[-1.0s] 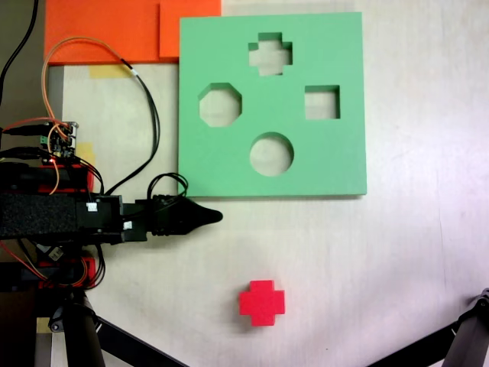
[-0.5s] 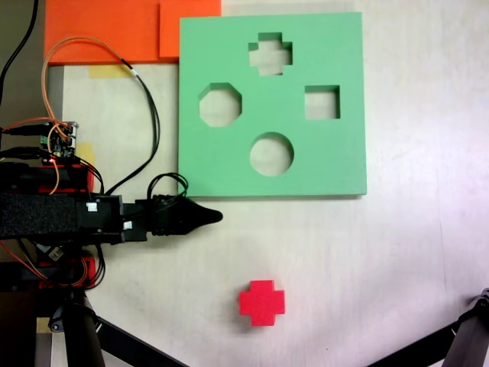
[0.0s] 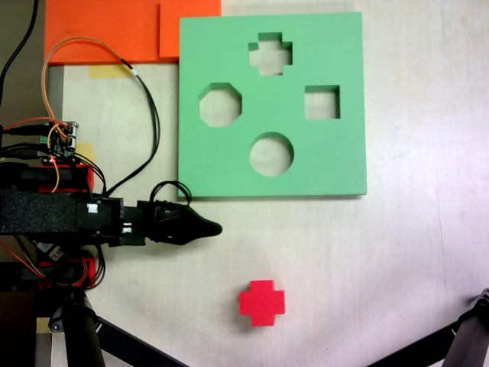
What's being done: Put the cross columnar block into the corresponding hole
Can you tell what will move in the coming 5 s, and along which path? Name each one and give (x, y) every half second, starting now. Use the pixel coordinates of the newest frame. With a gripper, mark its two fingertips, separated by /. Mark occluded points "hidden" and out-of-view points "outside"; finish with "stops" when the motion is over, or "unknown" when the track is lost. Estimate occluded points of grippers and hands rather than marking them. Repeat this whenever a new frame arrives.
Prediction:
red cross-shaped block: (262, 303) (262, 303) (262, 303) (262, 303) (262, 303) hidden hidden (266, 252) (264, 166) (264, 98) (265, 69)
black robot gripper: (219, 228)/(222, 229) (202, 230)/(202, 269) (217, 239)/(211, 307) (253, 262)/(242, 347) (262, 273)/(256, 349) (264, 277)/(259, 337) (265, 280)/(263, 326) (269, 238)/(260, 290) (264, 132)/(255, 190) (260, 65)/(254, 122) (259, 38)/(256, 94)

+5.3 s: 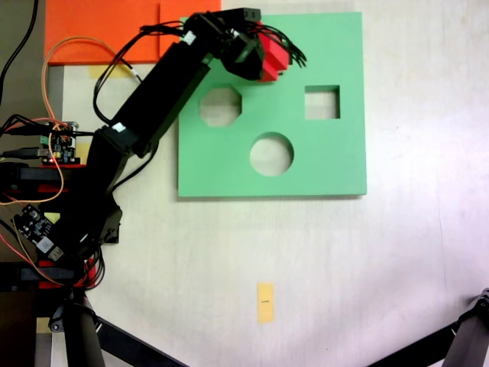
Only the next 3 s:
black robot gripper: (258, 21)/(257, 77) (263, 20)/(262, 74) (269, 20)/(268, 73) (272, 20)/(268, 85) (251, 53)/(267, 124) (237, 167)/(257, 219) (226, 226)/(233, 242)

